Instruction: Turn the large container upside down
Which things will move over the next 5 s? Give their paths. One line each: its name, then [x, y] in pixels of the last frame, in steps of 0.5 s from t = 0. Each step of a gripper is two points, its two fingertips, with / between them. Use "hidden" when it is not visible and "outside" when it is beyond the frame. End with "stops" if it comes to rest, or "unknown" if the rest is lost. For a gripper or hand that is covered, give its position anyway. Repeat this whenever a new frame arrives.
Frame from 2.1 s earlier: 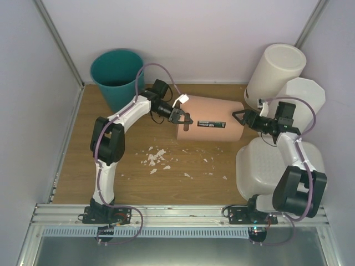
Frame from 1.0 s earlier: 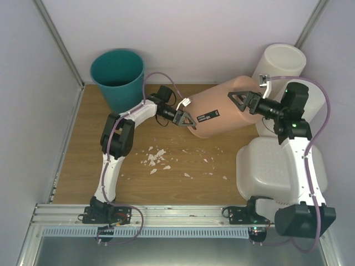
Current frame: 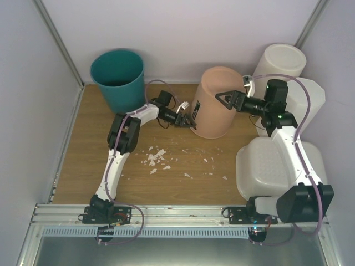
salmon plastic bin: [217, 102] [215, 98] [216, 98] [220, 89] [229, 78] [231, 76] stops
robot's left gripper: [190, 126]/[195, 126] [178, 113]/[189, 118] [142, 47]/[159, 57] [126, 75]/[142, 88] [125, 77]/[139, 92] [128, 87]/[134, 94] [130, 87]/[136, 95] [128, 88]/[137, 100] [125, 81]/[132, 93] [131, 96]/[134, 100] [132, 96]/[132, 97]
robot's right gripper: [216, 96]/[225, 98] [186, 111]/[193, 107] [177, 122]/[188, 119] [184, 113]/[198, 112] [199, 106]/[213, 106] [202, 105]/[217, 104] [202, 98]/[217, 96] [201, 105]/[216, 103] stops

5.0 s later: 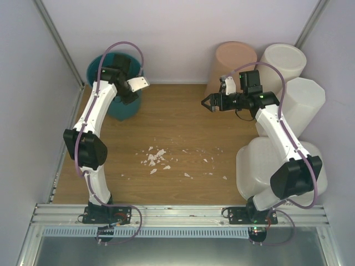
large teal bin: [115, 85] [162, 87] [186, 98] [203, 111] [214, 116] [209, 113] [205, 115] [203, 131] [206, 136] [196, 126] [189, 120]
robot's left gripper: [132, 96]/[132, 97] [158, 90]/[158, 91] [163, 85]/[163, 85] [177, 95]/[177, 94] [191, 101]/[191, 101] [183, 106]/[181, 100] [175, 118]/[174, 110] [176, 138]/[177, 129] [178, 135]/[179, 127] [165, 114]/[165, 108] [124, 86]/[124, 80]
robot's right gripper: [202, 103]/[217, 101] [210, 93]/[228, 92] [238, 75]/[263, 76] [238, 82]/[263, 84] [238, 90]/[262, 93] [231, 95]/[253, 98] [224, 96]/[245, 99] [219, 99]/[238, 101] [196, 96]/[208, 90] [147, 142]/[158, 135] [134, 130]/[151, 124]

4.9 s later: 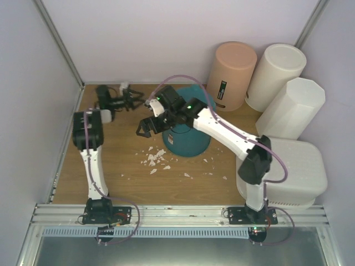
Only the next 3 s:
large teal bin: [187, 120] [194, 118] [230, 114] [239, 112] stops
robot's left gripper: [144, 100]/[143, 94] [102, 86]/[103, 80] [103, 87]/[104, 83] [105, 90]/[106, 85] [103, 86]/[105, 84] [101, 96]/[108, 94] [82, 92]/[102, 96]
robot's right gripper: [138, 133]/[154, 127] [144, 130]/[162, 127] [184, 124]/[203, 123] [204, 120]/[223, 121] [188, 114]/[206, 113] [181, 139]/[199, 136] [183, 126]/[203, 120]

